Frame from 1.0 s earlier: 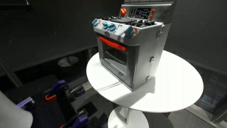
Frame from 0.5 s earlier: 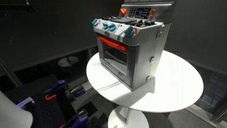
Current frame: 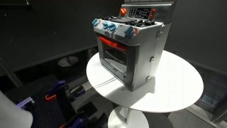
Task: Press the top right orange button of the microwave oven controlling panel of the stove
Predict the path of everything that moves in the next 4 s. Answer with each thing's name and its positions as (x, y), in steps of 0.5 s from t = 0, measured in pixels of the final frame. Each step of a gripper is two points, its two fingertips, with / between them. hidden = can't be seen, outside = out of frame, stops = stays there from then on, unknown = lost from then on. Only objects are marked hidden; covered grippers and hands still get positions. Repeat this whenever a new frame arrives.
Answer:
black robot gripper: outside outside (145, 7)/(162, 7) (148, 10)/(165, 9) (150, 12)/(167, 11) (151, 12)/(167, 11) (152, 12)/(168, 11) outside outside

